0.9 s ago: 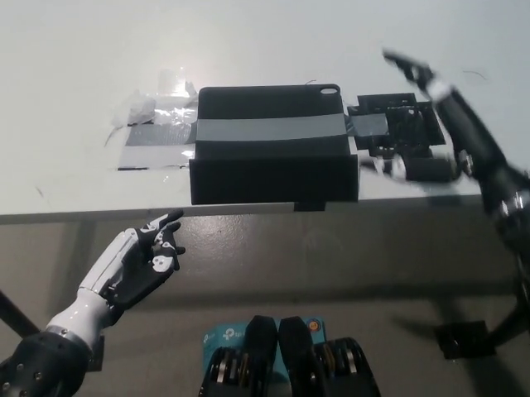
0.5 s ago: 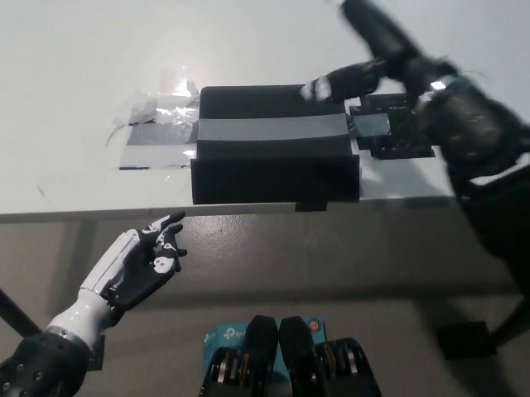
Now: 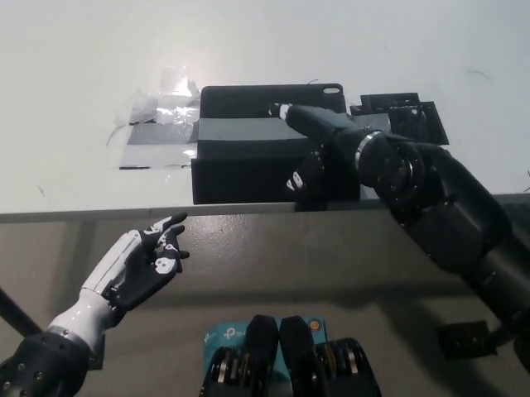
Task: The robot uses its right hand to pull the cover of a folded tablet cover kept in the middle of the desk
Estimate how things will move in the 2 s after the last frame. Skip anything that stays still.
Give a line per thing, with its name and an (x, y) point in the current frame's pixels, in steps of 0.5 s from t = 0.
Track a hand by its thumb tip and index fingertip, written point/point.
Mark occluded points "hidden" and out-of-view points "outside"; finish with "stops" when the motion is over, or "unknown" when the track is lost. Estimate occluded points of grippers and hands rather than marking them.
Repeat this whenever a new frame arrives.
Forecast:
black tablet cover: (274, 145) (274, 145) (273, 146) (274, 167) (275, 176)
left robot hand: (171, 232)/(187, 215) (173, 232)/(189, 215) (175, 222)/(190, 204) (175, 207)/(191, 187) (175, 203)/(190, 184)
right robot hand: (288, 190)/(269, 110) (317, 215)/(291, 148) (304, 224)/(275, 154) (327, 259)/(310, 185) (343, 280)/(345, 197)

